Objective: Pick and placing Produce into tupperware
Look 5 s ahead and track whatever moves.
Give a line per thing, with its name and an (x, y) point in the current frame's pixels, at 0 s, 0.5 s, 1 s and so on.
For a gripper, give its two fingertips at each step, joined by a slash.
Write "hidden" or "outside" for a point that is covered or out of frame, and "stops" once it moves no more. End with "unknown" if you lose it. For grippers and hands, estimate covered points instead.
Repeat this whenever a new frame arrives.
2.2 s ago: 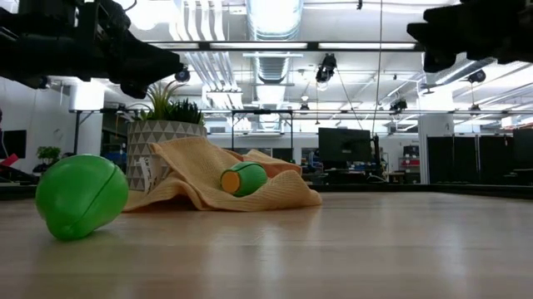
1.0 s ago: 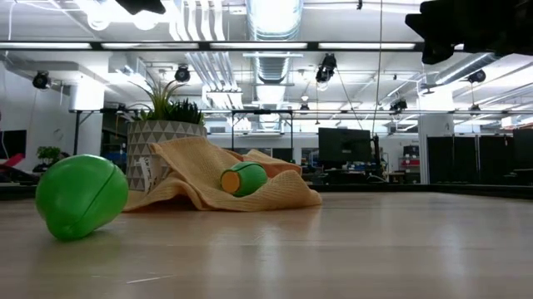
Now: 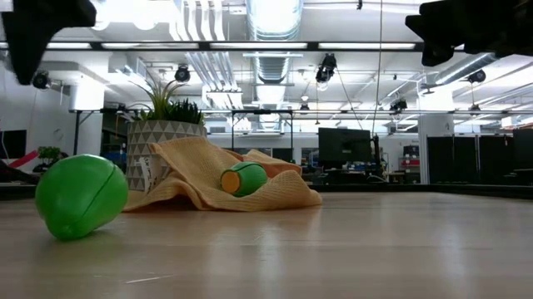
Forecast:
light green round fruit: hidden hidden hidden hidden hidden hidden hidden (0, 189) (3, 178) (30, 128) (106, 35)
robot's left gripper: (23, 71)/outside outside outside outside outside (18, 174)/outside (12, 178)/outside (9, 180)/outside (15, 168)/outside (56, 118)/outside (165, 15)/(142, 5)
robot's right gripper: (417, 11)/(406, 20) (417, 10)/(406, 21) (417, 11)/(406, 22) (417, 13)/(406, 24) (417, 13)/(406, 24) (418, 13)/(406, 24) (417, 18)/(406, 28) stops

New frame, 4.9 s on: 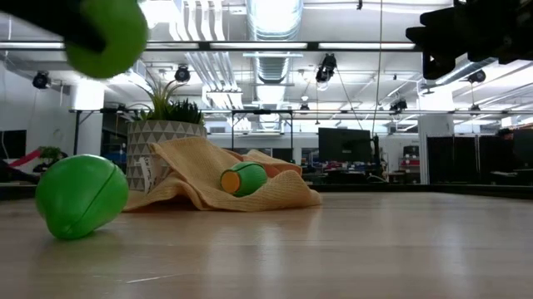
robot's left gripper: (141, 34)/(114, 27) outside outside outside outside outside outside outside outside outside outside
robot's right gripper: (417, 22)/(406, 32) (417, 22)/(406, 32) (418, 27)/(406, 37) (418, 28)/(406, 38) (418, 34)/(407, 43) (418, 36)/(407, 44) stops

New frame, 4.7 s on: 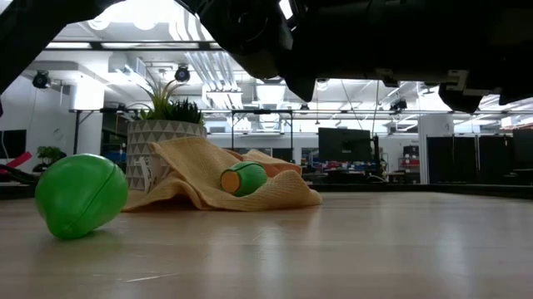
green plastic lime: (81, 196) (81, 196) (81, 196) (81, 196) (81, 196) (81, 196) (81, 196) (82, 195) (87, 193) (116, 167) (220, 79)
robot's left gripper: outside outside outside (221, 30)/(203, 2) (148, 65)/(90, 36) (134, 59)/(49, 42) (136, 123)/(39, 136) (145, 165)/(54, 191) (137, 165)/(75, 182) (148, 152)/(91, 170) (250, 56)/(219, 72)

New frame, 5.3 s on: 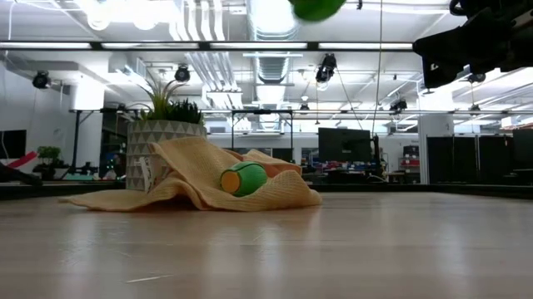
robot's left gripper: outside outside outside outside outside outside outside outside (427, 21)/(445, 29) (283, 77)/(301, 86) (243, 128)/(265, 130)

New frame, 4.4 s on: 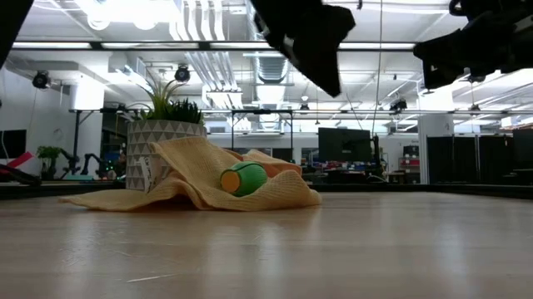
green toy fruit with orange tip: (244, 179) (242, 179) (240, 180) (242, 180) (241, 180) (242, 176) (275, 131) (349, 64) (401, 25) hidden hidden
robot's left gripper: (300, 68)/(315, 80) (240, 121)/(260, 125) (230, 148)/(253, 153) (224, 167)/(248, 173) (228, 167)/(246, 172) (230, 165)/(244, 170) (244, 128)/(257, 127) (328, 44)/(343, 21) (402, 1)/outside outside outside
robot's right gripper: (413, 51)/(413, 51) (413, 51)/(413, 51) (413, 51)/(413, 51) (413, 51)/(413, 51) (411, 53)/(411, 53) (411, 53)/(411, 53) (411, 53)/(411, 53) (404, 58)/(404, 58) (404, 52)/(404, 52) stops

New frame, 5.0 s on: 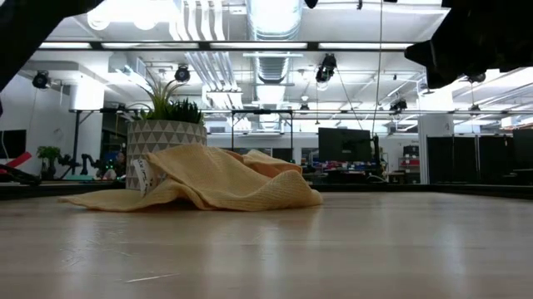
robot's right gripper: (404, 53)/(404, 53) (404, 53)/(404, 53) (405, 53)/(404, 53) (405, 53)/(404, 53) (405, 53)/(405, 53) (404, 48)/(404, 48) outside outside (408, 18)/(408, 18) (407, 68)/(407, 68) (418, 60)/(418, 60)

